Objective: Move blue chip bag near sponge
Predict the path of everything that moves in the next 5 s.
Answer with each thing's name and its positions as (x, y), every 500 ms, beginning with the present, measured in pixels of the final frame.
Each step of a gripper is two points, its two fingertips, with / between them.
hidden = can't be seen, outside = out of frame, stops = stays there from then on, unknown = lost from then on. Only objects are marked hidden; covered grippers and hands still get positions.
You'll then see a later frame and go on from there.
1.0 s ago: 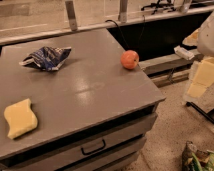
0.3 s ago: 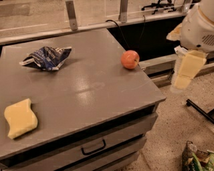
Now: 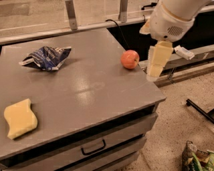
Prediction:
blue chip bag: (47, 59) (47, 59) (47, 59) (47, 59) (47, 59) (46, 59) (43, 59) (41, 58) (41, 59) (43, 62) (44, 64)
robot gripper: (151, 79)/(140, 32) (118, 68)/(106, 26) (87, 60)/(74, 21) (86, 61)/(73, 22) (82, 61)/(69, 26) (76, 62)/(65, 31) (67, 62)/(60, 38) (59, 63)/(55, 46) (57, 55)/(55, 51) (57, 54)/(55, 50) (58, 52)/(55, 49)

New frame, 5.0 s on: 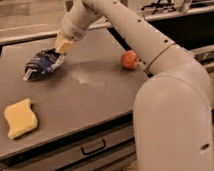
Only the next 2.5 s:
blue chip bag: (44, 64) (43, 69) (41, 73) (41, 77) (44, 79) (46, 80)
robot gripper: (58, 52)/(55, 49) (55, 56)/(53, 52) (52, 59)/(50, 55) (52, 64)/(48, 53) (56, 72)/(47, 43) (59, 78)/(46, 37)

